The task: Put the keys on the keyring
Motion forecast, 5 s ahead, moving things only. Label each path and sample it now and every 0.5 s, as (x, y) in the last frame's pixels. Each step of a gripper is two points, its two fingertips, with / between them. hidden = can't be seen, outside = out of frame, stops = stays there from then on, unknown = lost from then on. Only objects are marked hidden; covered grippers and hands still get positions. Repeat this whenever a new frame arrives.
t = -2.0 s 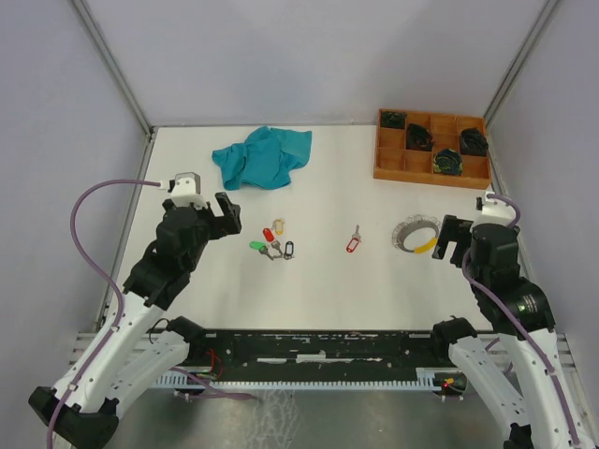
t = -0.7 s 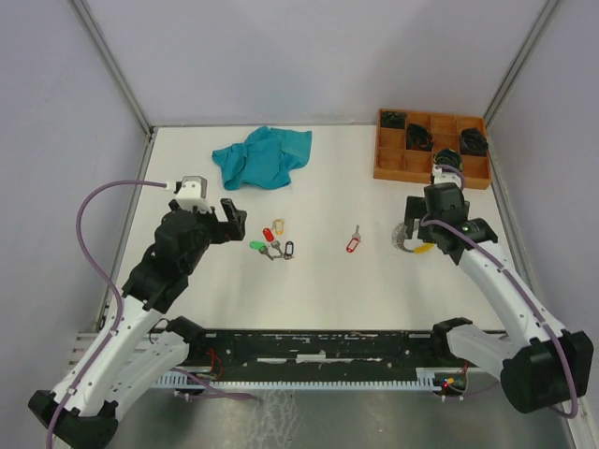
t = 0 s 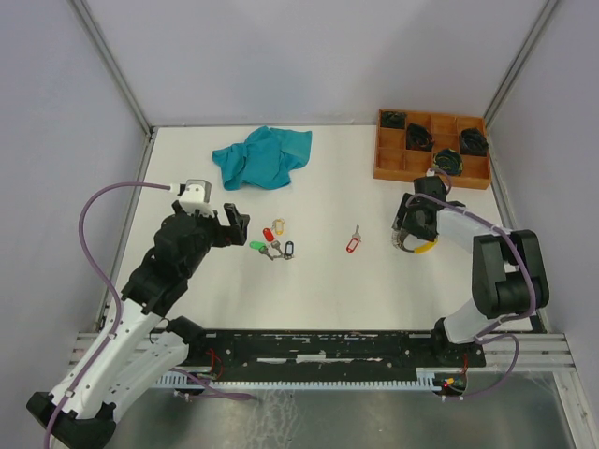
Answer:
large keyring with yellow sleeve: (415, 235) (410, 233) (390, 235) (360, 254) (343, 264) (343, 264) (343, 264) (338, 260) (334, 260) (329, 261) (324, 261)
key with red tag: (354, 239) (354, 239) (354, 239) hidden hidden (340, 236) stops
robot's left gripper: (215, 214)/(246, 215) (217, 213)/(248, 216) (219, 214)/(251, 217) (235, 220)/(264, 223) (259, 242)/(282, 241) (287, 256)/(306, 255) (298, 265)/(313, 265) (301, 267)/(317, 267) (301, 267)/(315, 267) (299, 268)/(310, 267) (290, 270)/(301, 269)
robot's right gripper: (398, 228)/(419, 235) (384, 228)/(404, 233) (363, 242)/(377, 242) (323, 268)/(334, 263) (325, 270)/(342, 260) (367, 264)/(383, 262) (361, 261)/(373, 261) (355, 252)/(360, 251) (351, 254)/(359, 251) (323, 273)/(333, 268) (309, 276)/(315, 271)

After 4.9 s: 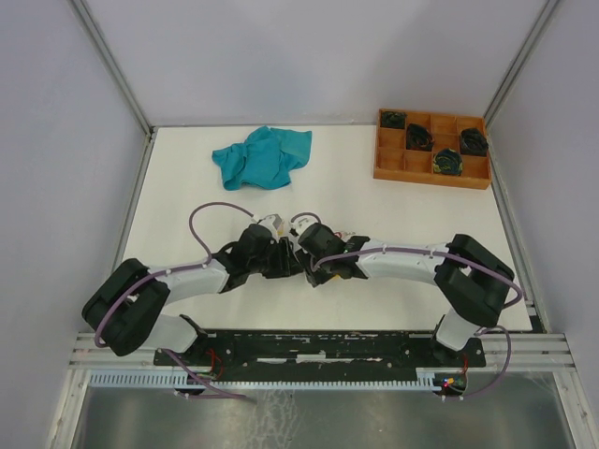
robot's left gripper: (291, 270)/(302, 269) (291, 271)/(302, 269) (293, 270)/(304, 269) (297, 261)/(308, 260) (300, 250)/(311, 250) (305, 252)/(315, 254) (297, 253)/(308, 259) (304, 251)/(313, 261) (312, 254)/(317, 265) (312, 242)/(317, 256) (316, 236)/(317, 244)
robot's right gripper: (309, 278)/(317, 273) (311, 274)/(316, 270) (319, 271)/(319, 271) (324, 263)/(324, 263) (325, 260)/(325, 260) (324, 254)/(324, 254) (324, 262)/(324, 262) (326, 262)/(326, 262) (326, 258)/(326, 258) (323, 253)/(323, 253) (321, 247)/(321, 247)

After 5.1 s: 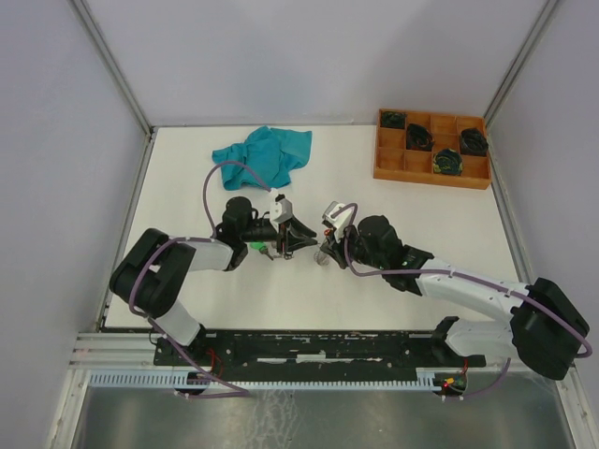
large keyring with yellow sleeve: (324, 250) (324, 250) (323, 250) (323, 250) (324, 243) (309, 236) (307, 232) (308, 233) (313, 240) stops
robot's left gripper: (317, 236)/(317, 242) (316, 240)/(316, 245) (315, 244)/(315, 249) (318, 248)/(318, 248) (317, 241)/(317, 241) (316, 232)/(316, 232) (316, 228)/(316, 228) (314, 226)/(314, 226) (320, 238)/(320, 238) stops
robot's right gripper: (321, 247)/(321, 247) (320, 246)/(320, 246) (319, 245)/(319, 245) (318, 245)/(318, 245) (328, 249)/(332, 244) (334, 245)/(340, 238) (340, 242)/(346, 236) (335, 249)/(343, 236) (331, 246)/(336, 233) (324, 240)/(327, 232) (322, 240)/(323, 234)

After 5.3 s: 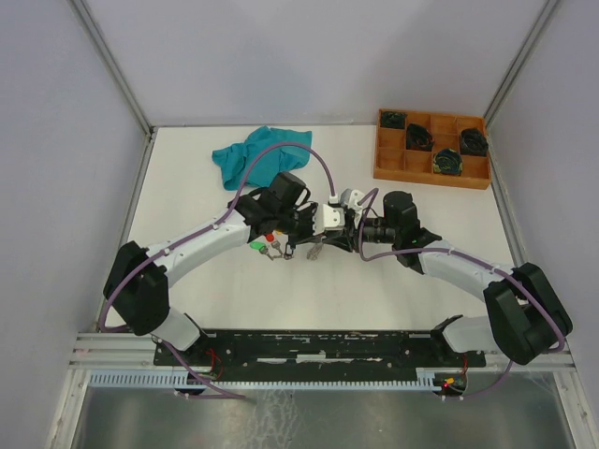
robot's left gripper: (320, 242)/(320, 242) (321, 244)/(321, 244) (323, 244)/(323, 244) (326, 243)/(326, 243) (323, 244)/(323, 244) (321, 244)/(321, 244) (319, 246)/(319, 246) (316, 250)/(316, 250) (314, 250)/(314, 250) (315, 249)/(315, 249) (309, 246)/(311, 250)
robot's right gripper: (322, 241)/(323, 236) (322, 242)/(324, 236) (324, 243)/(326, 237) (327, 246)/(329, 239) (329, 243)/(332, 234) (330, 243)/(334, 231) (322, 249)/(322, 240) (317, 256)/(317, 251) (315, 254)/(315, 250) (314, 250)/(314, 250) (314, 246)/(314, 246)

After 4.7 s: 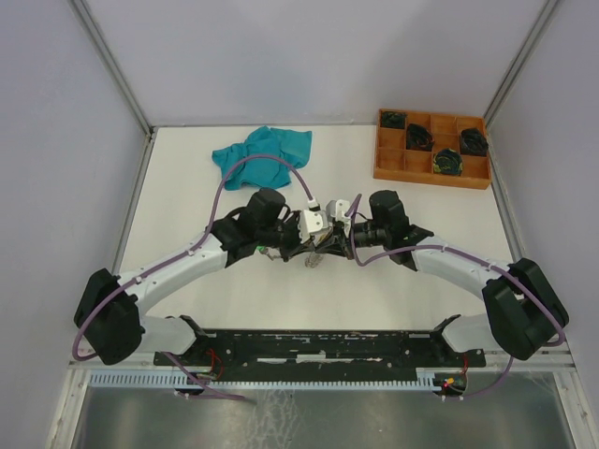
large keyring with yellow sleeve: (317, 251) (315, 243) (309, 249) (308, 252) (308, 254) (309, 255) (308, 256) (306, 257) stops
robot's left gripper: (315, 248)/(315, 249) (302, 241)/(305, 246) (300, 225)/(303, 231) (306, 237)/(308, 242) (307, 239)/(308, 242) (309, 243)/(309, 243) (303, 241)/(303, 241) (301, 246)/(301, 246) (301, 250)/(301, 250) (303, 253)/(303, 253) (305, 254)/(305, 254)

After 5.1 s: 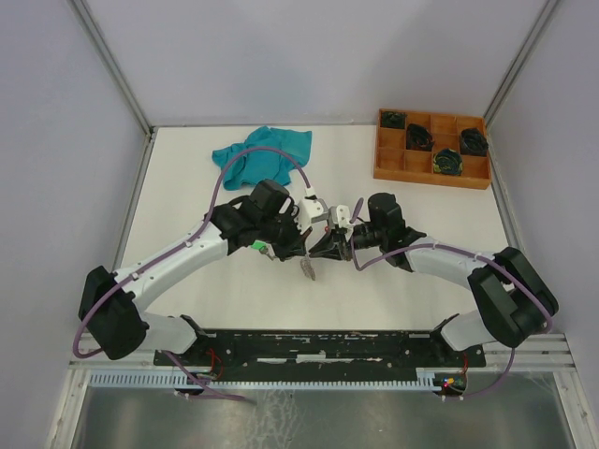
robot's left gripper: (305, 254)/(305, 254) (301, 253)/(303, 256) (294, 245)/(300, 252) (293, 239)/(298, 246) (297, 241)/(301, 248) (301, 245)/(303, 247) (304, 246)/(304, 246) (297, 241)/(297, 241) (302, 254)/(302, 254) stops
robot's right gripper: (309, 255)/(309, 253) (307, 253)/(307, 253) (305, 247)/(305, 247) (305, 246)/(305, 246) (305, 245)/(305, 245) (304, 247)/(304, 247) (306, 249)/(306, 247) (313, 249)/(313, 241) (309, 249)/(309, 240) (307, 257)/(306, 249) (307, 255)/(307, 255)

